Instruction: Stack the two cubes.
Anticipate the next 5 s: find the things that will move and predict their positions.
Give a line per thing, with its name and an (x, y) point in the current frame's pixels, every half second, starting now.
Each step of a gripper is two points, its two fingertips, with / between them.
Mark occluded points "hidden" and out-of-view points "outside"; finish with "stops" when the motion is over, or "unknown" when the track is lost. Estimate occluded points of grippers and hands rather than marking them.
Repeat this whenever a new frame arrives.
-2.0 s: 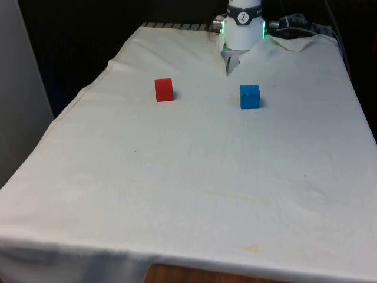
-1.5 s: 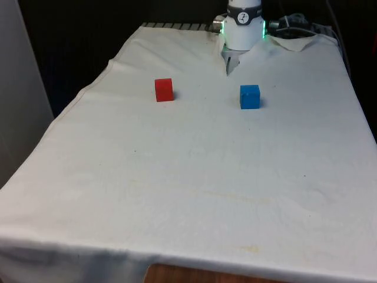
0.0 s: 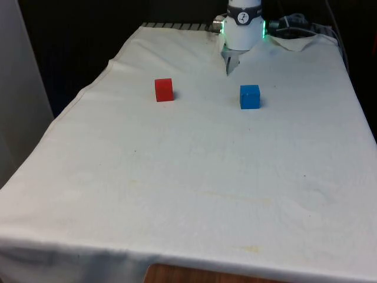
black two-finger gripper: outside (173, 7)/(213, 6) (163, 20)/(200, 20) (156, 34)/(191, 35) (150, 47)/(184, 48) (145, 60)/(180, 60) (141, 69)/(174, 70) (141, 75)/(174, 77) (143, 79)/(176, 81) (145, 81)/(177, 82) (146, 83)/(178, 84)

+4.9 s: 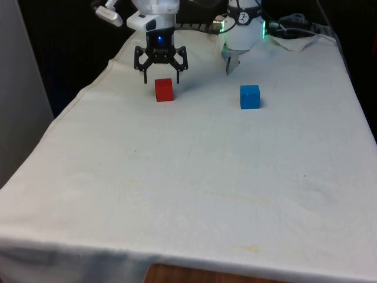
red cube: (164, 90) (163, 90) (163, 90) (163, 89) (164, 81) (169, 75) (175, 70) (184, 68) (195, 70) (204, 64) (215, 62)
black two-finger gripper: (145, 83)/(178, 83) (148, 86)/(176, 86) (151, 90)/(174, 89) (153, 91)/(173, 91) (154, 84)/(174, 83) (159, 79)/(180, 77) (165, 74)/(187, 71) (173, 72)/(196, 70) (184, 74)/(206, 73) (193, 68)/(215, 67) (204, 66)/(227, 65)

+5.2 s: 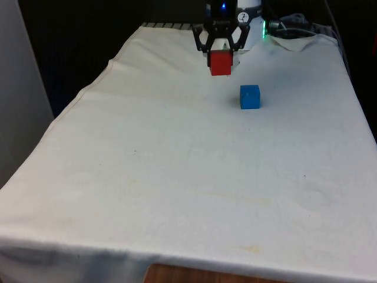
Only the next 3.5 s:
red cube: (220, 62) (235, 66) (246, 72) (250, 78) stops
black two-finger gripper: (209, 66)/(232, 65) (223, 70)/(246, 69) (234, 75)/(257, 74) (239, 81)/(262, 80) (239, 83)/(262, 83) (238, 83)/(262, 83) (234, 81)/(267, 80) (232, 67)/(268, 66)

